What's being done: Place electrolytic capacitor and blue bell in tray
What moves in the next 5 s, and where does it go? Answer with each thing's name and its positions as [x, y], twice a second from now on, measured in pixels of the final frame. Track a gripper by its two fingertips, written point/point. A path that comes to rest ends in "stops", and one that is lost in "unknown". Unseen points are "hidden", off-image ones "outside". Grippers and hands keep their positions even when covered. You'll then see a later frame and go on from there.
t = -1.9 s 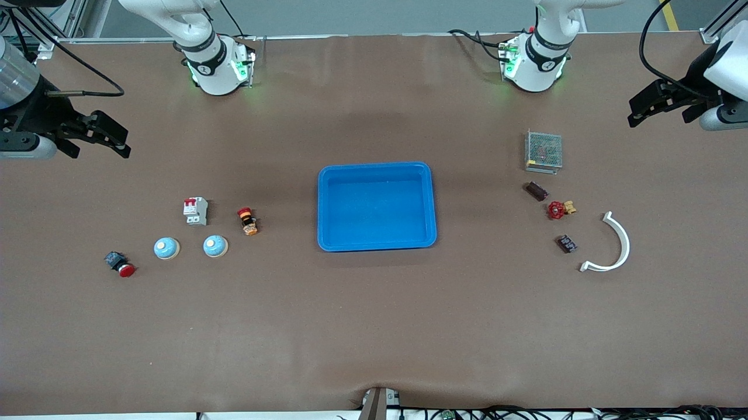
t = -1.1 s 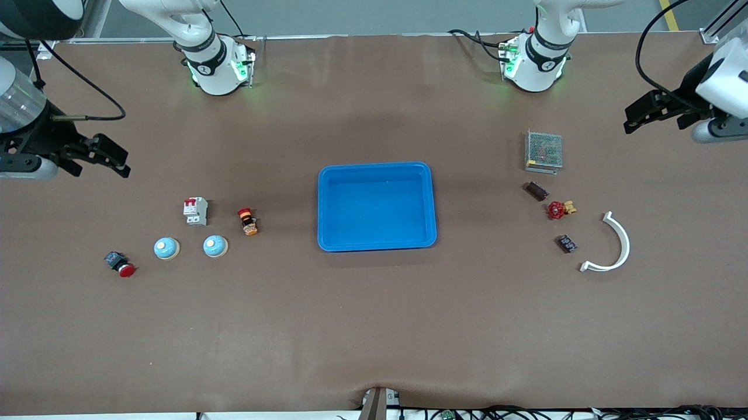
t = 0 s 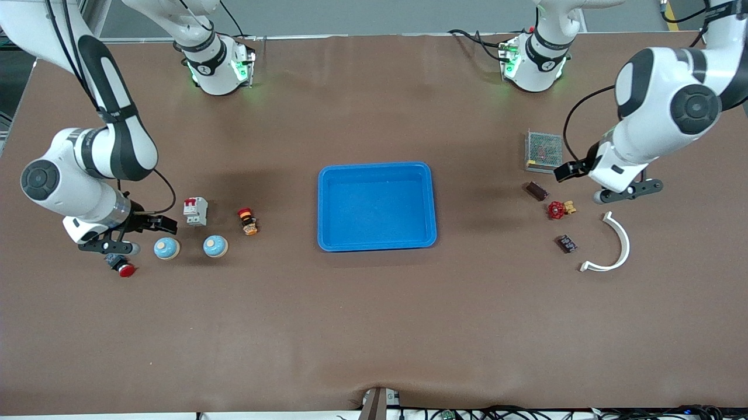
light blue bell: [166, 247] [166, 247] [166, 247] [166, 247] [161, 242] [178, 228] [222, 219] [279, 216] [331, 214] [332, 224] [334, 229]
dark brown electrolytic capacitor: [536, 190] [536, 190] [536, 190] [536, 190] [537, 191] [524, 195] [492, 196] [452, 191] [415, 187] hidden hidden
robot's left gripper: [560, 179]/[594, 171] [545, 185]/[575, 175] [543, 195]/[567, 181] [539, 201]/[557, 185] [533, 197]/[544, 187] [531, 201]/[537, 194] [496, 204]/[501, 196] [446, 190]/[452, 183] [414, 188]/[420, 180] [410, 189]/[416, 182] [408, 192]/[414, 184]
robot's right gripper: [143, 230]/[174, 231] [141, 242]/[172, 243] [148, 246]/[178, 248] [155, 247]/[180, 249] [156, 243]/[177, 245] [157, 225]/[176, 234] [231, 206]/[243, 226] [303, 201]/[309, 223] [332, 205]/[335, 226] [331, 216]/[334, 235] [334, 220]/[337, 240]

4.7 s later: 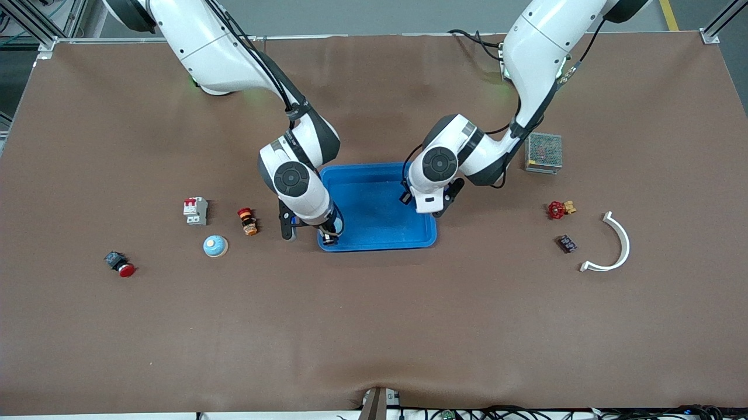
black electrolytic capacitor with markings: [566, 244] [566, 244] [566, 244] hidden hidden hidden [566, 244] [566, 244] [559, 244] [541, 244] [522, 245]
robot's left gripper: [409, 191]/[414, 183] [406, 197]/[417, 181] [400, 206]/[417, 182] [432, 213]/[449, 186] [497, 233]/[515, 206] [535, 237]/[556, 214] [558, 244]/[582, 224] [555, 246]/[574, 230] [558, 244]/[568, 236] [554, 245]/[562, 238] [516, 243]/[524, 235]
robot's right gripper: [332, 218]/[335, 237] [338, 221]/[342, 240] [344, 218]/[347, 238] [341, 219]/[345, 238] [339, 211]/[346, 240] [282, 212]/[308, 235] [218, 247]/[252, 258] [198, 254]/[230, 258] [179, 258]/[211, 259] [195, 248]/[225, 248] [197, 247]/[227, 247]

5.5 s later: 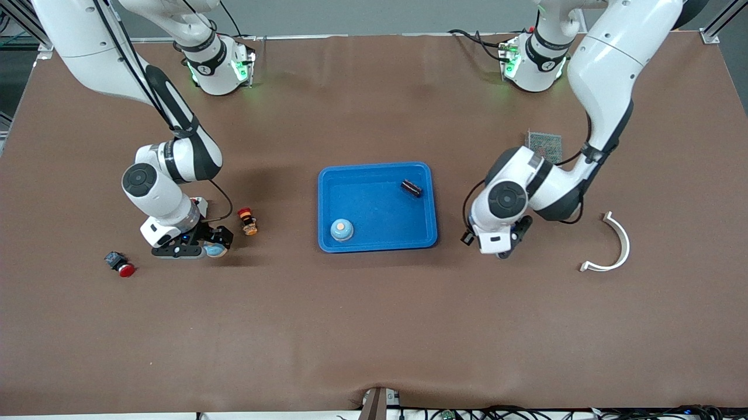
light blue bell: [215, 246] [215, 246] [215, 246] [223, 230] [250, 216] [289, 202] [329, 189] [343, 188] stops
black electrolytic capacitor with markings: [472, 234] [441, 225] [411, 219] hidden hidden hidden [415, 220] stops
robot's left gripper: [470, 232]/[477, 223] [436, 224]/[441, 214] [408, 218]/[412, 208] [406, 222]/[409, 212] [407, 222]/[410, 212] [410, 238]/[416, 213] [420, 245]/[428, 214] [457, 240]/[473, 209] [491, 229]/[518, 203] [525, 226]/[560, 205] [546, 221]/[585, 205]
robot's right gripper: [197, 247]/[227, 246] [199, 246]/[228, 246] [204, 248]/[224, 248] [203, 230]/[221, 238] [257, 206]/[267, 224] [307, 183]/[313, 202] [330, 176]/[335, 195] [341, 177]/[347, 195] [339, 180]/[346, 197] [338, 180]/[346, 201] [316, 182]/[337, 205]

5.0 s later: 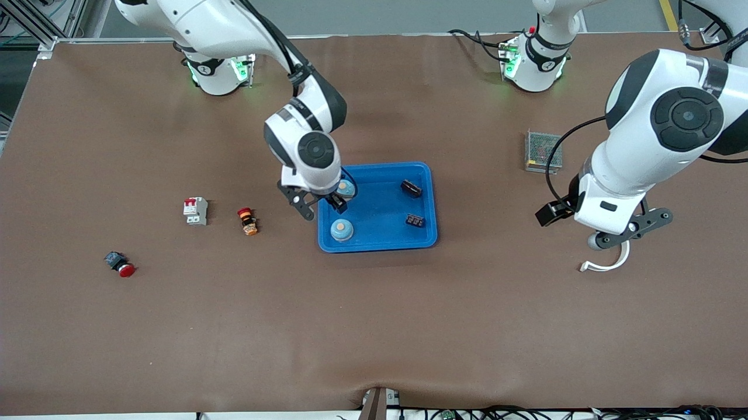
robot's left gripper: [547, 221]/[586, 205] [585, 204]/[631, 194] [635, 170]/[687, 165] [656, 136]/[709, 134] [661, 126]/[714, 123] [656, 126]/[709, 124] [637, 126]/[688, 126] [625, 125]/[675, 125] stops
robot's right gripper: [315, 183]/[336, 205] [246, 210]/[278, 222] [176, 227]/[210, 229] [76, 226]/[114, 222] [19, 204]/[68, 199] outside/[55, 167] [7, 158]/[61, 152] [9, 168]/[62, 164] [9, 168]/[63, 164] [14, 168]/[67, 165] [26, 166]/[77, 163]

